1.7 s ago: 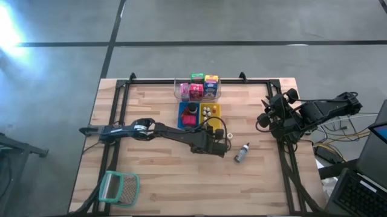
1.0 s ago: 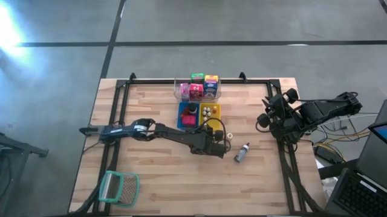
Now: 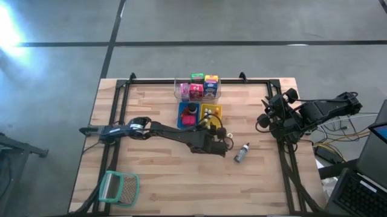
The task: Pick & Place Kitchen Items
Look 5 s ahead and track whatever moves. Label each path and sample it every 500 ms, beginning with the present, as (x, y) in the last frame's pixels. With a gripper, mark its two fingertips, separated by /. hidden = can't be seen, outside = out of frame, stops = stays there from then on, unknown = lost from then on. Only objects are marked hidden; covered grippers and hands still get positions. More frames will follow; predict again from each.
robot's left gripper: (211, 122)/(205, 121) (203, 119)/(199, 123) (203, 123)/(202, 128) (178, 114)/(179, 120) (170, 118)/(170, 123) stops
robot's right gripper: (262, 100)/(265, 98) (260, 103)/(263, 100) (258, 115)/(261, 110) (244, 125)/(246, 120) (238, 136)/(240, 131) (237, 143)/(240, 136) (233, 142)/(236, 136) (229, 140)/(232, 135) (228, 137)/(231, 133) stops

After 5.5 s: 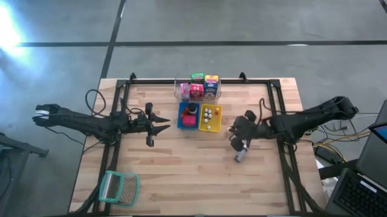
beige bottle with white cap: (229, 132) (223, 122) (218, 117) (216, 117) stops
robot's right gripper: (229, 130)/(230, 129) (224, 116)/(225, 115) (220, 113)/(220, 112) (216, 114)/(216, 113) (216, 114)/(216, 113) (216, 114)/(217, 113) (214, 115)/(214, 114) (214, 113)/(214, 112) (213, 115)/(215, 110) (219, 109)/(222, 103) (236, 121)/(238, 117)

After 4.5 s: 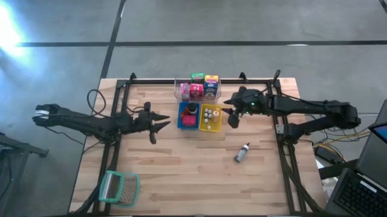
dark squeeze bottle with nozzle: (242, 153) (242, 153) (242, 153) (242, 153) (242, 153) (242, 153) (243, 153) (244, 154) (244, 152) (245, 151) (240, 140)
robot's right gripper: (219, 109)/(222, 103) (236, 121)/(238, 117) (246, 138)/(249, 134) (250, 145)/(254, 143) (247, 149)/(255, 152) (241, 148)/(249, 151) (237, 152)/(246, 156) (238, 151)/(246, 155) (241, 149)/(248, 151) (242, 146)/(248, 147) (235, 139)/(240, 138)

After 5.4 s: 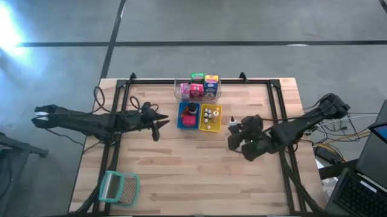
dark squeeze bottle with nozzle: (233, 127) (233, 124) (229, 134) (227, 134) (224, 131) (222, 129) (221, 128) (221, 128) (222, 127) (219, 126) (215, 125)
robot's left gripper: (168, 116)/(170, 120) (180, 118)/(180, 122) (194, 115)/(192, 125) (210, 119)/(207, 130) (213, 120)/(210, 131) (226, 124)/(220, 137) (229, 125)/(224, 138) (228, 128)/(224, 136) (228, 128)/(225, 136) (212, 128)/(209, 135) (206, 120)/(204, 127)
robot's right gripper: (229, 129)/(234, 126) (229, 120)/(234, 115) (224, 137)/(227, 131) (222, 136)/(224, 130) (217, 130)/(220, 123) (217, 130)/(220, 123) (217, 130)/(220, 123) (216, 130)/(220, 123) (216, 131)/(220, 122) (233, 135)/(236, 123) (234, 131)/(237, 120)

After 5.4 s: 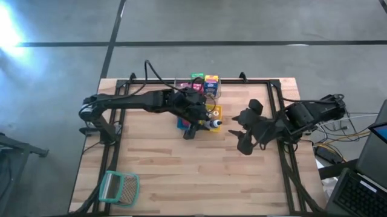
dark squeeze bottle with nozzle: (212, 124) (215, 124) (215, 124) (215, 124) (215, 123) (215, 123) (215, 123) (216, 122) (218, 120) stops
robot's left gripper: (211, 122)/(209, 129) (213, 121)/(211, 128) (214, 121)/(212, 128) (214, 121)/(212, 128) (214, 121)/(212, 128) (215, 120)/(213, 127) (215, 120)/(213, 127) (216, 120)/(213, 129) (200, 100)/(200, 113) (185, 89)/(189, 101) (181, 87)/(185, 99)
robot's right gripper: (230, 131)/(233, 120) (224, 127)/(228, 118) (219, 128)/(221, 121) (219, 127)/(221, 121) (219, 127)/(221, 120) (218, 126)/(221, 119) (219, 125)/(220, 120) (219, 124)/(220, 120) (221, 122)/(223, 118) (221, 116)/(223, 112) (218, 119)/(220, 115)

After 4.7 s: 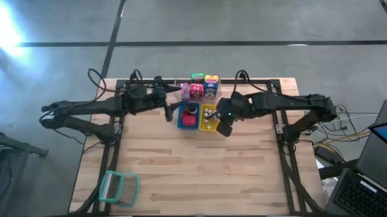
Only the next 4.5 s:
robot's left gripper: (181, 88)/(186, 100) (181, 87)/(185, 99) (181, 87)/(185, 100) (181, 88)/(185, 100) (181, 88)/(185, 101) (181, 88)/(185, 101) (181, 88)/(185, 101) (179, 92)/(183, 104) (167, 102)/(168, 105) (162, 106)/(162, 107)
robot's right gripper: (220, 118)/(222, 114) (217, 120)/(219, 117) (215, 121)/(217, 117) (215, 124)/(217, 120) (213, 124)/(215, 120) (214, 125)/(216, 120) (213, 124)/(216, 119) (216, 121)/(218, 115) (235, 117)/(235, 116) (245, 118)/(245, 118)

